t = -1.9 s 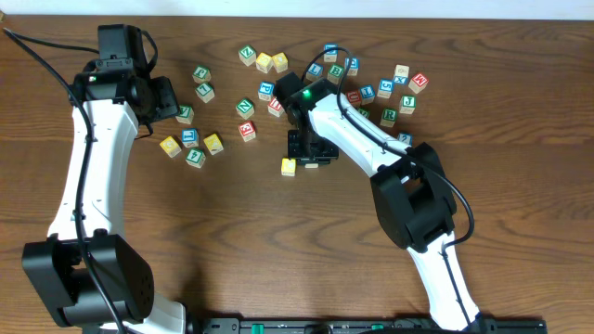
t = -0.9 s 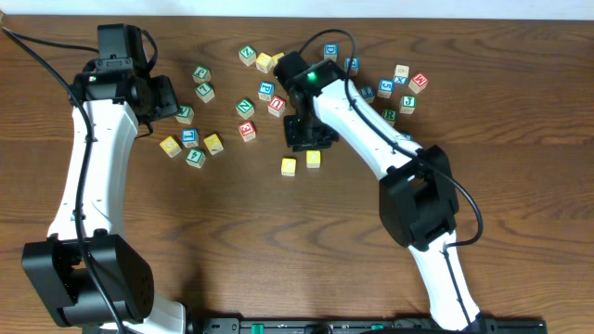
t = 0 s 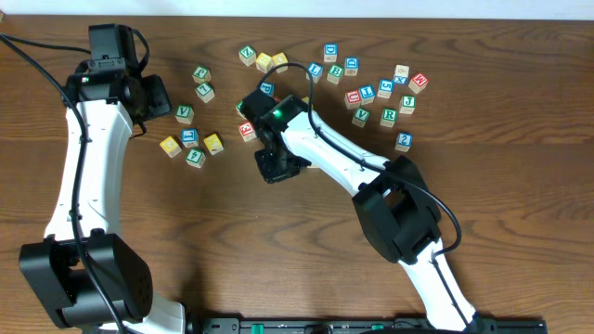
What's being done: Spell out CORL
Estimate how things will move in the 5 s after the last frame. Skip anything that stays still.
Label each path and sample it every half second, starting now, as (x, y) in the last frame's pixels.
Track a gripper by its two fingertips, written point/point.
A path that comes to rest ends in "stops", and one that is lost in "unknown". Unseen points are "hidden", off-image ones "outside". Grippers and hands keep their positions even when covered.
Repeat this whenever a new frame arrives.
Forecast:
robot's left gripper: (131, 110)/(159, 102) (131, 110)/(159, 102) (131, 110)/(159, 102) (131, 110)/(159, 102) (132, 110)/(161, 102) (162, 105)/(191, 100) (166, 112)/(195, 107) (167, 112)/(195, 107) (167, 110)/(195, 105) stops
robot's right gripper: (280, 177)/(281, 177) (286, 171)/(287, 171) (290, 170)/(290, 170) (296, 139)/(302, 137) (321, 111)/(343, 110) (318, 111)/(344, 110) (319, 111)/(346, 110) (357, 101)/(384, 104) (385, 104)/(410, 111) (386, 108)/(407, 114) (388, 116)/(400, 119)

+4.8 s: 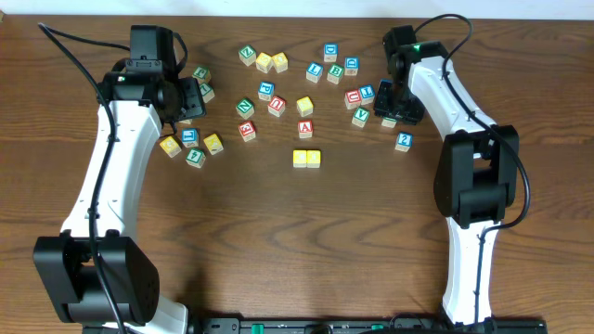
green R letter block: (390, 118) (381, 126) (372, 134) hidden hidden (352, 138) stops
robot's right gripper: (385, 115)/(403, 120) (388, 116)/(398, 118) (374, 129)/(383, 130) (338, 149)/(352, 148) (331, 148)/(346, 147) (336, 122)/(363, 129) (336, 118)/(360, 126) (339, 128)/(363, 136) (339, 129)/(362, 137) (341, 131)/(361, 138) (343, 132)/(359, 137)

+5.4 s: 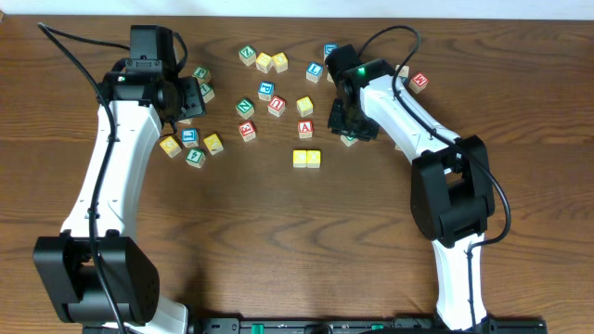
green R letter block: (349, 136) (348, 135) (342, 137) stops
robot's right gripper: (344, 132)/(357, 135) (341, 131)/(358, 131) (331, 137)/(346, 133) (328, 138)/(346, 132) (333, 129)/(351, 135) (332, 127)/(352, 137) (332, 129)/(352, 139) (330, 133)/(348, 142) (334, 135)/(346, 140) (330, 142)/(344, 143) (327, 151)/(346, 147)

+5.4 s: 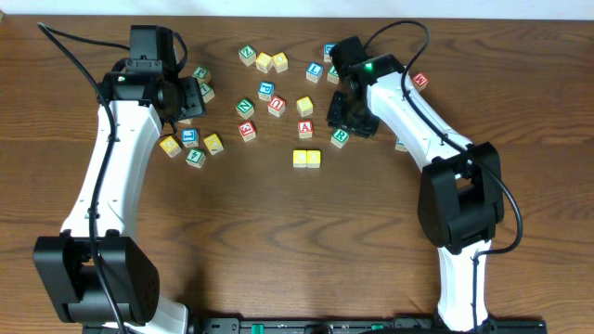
robot's right gripper: (337, 125)/(354, 131) (334, 119)/(353, 127) (336, 127)/(355, 135) (334, 134)/(350, 141) (335, 137)/(347, 140) (333, 146)/(345, 147) (331, 153)/(343, 153) (324, 157)/(342, 156) (336, 127)/(360, 130) (342, 122)/(367, 128) (341, 128)/(366, 134)

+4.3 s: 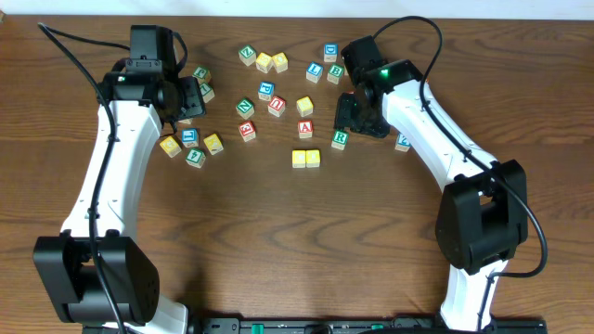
green R letter block: (340, 140) (340, 140) (340, 140) (340, 140) (340, 140) (340, 140) (340, 140) (338, 141) (334, 149) (330, 157) (329, 157)
robot's right gripper: (341, 124)/(366, 129) (341, 125)/(366, 131) (339, 127)/(364, 134) (334, 126)/(356, 133) (333, 132)/(351, 137) (334, 133)/(350, 137) (335, 135)/(349, 138) (335, 139)/(345, 141) (327, 151)/(338, 151) (322, 157)/(335, 157) (319, 154)/(333, 154)

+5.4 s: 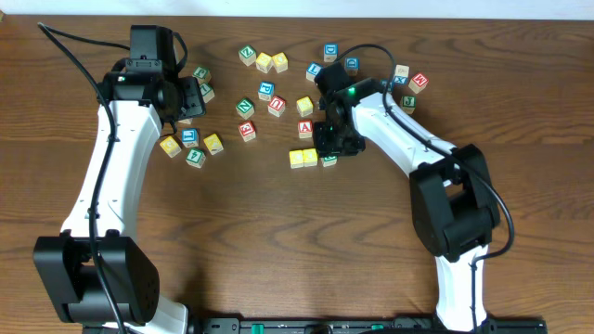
robot's right gripper: (320, 153)/(335, 153) (330, 154)/(339, 154) (337, 167)/(341, 167) (330, 163)/(334, 163) (326, 165)/(328, 164) (327, 134)/(329, 134) (325, 137)/(327, 137) (322, 139)/(324, 139) (322, 142)/(324, 142) (319, 141)/(321, 141) (316, 139)/(317, 139)

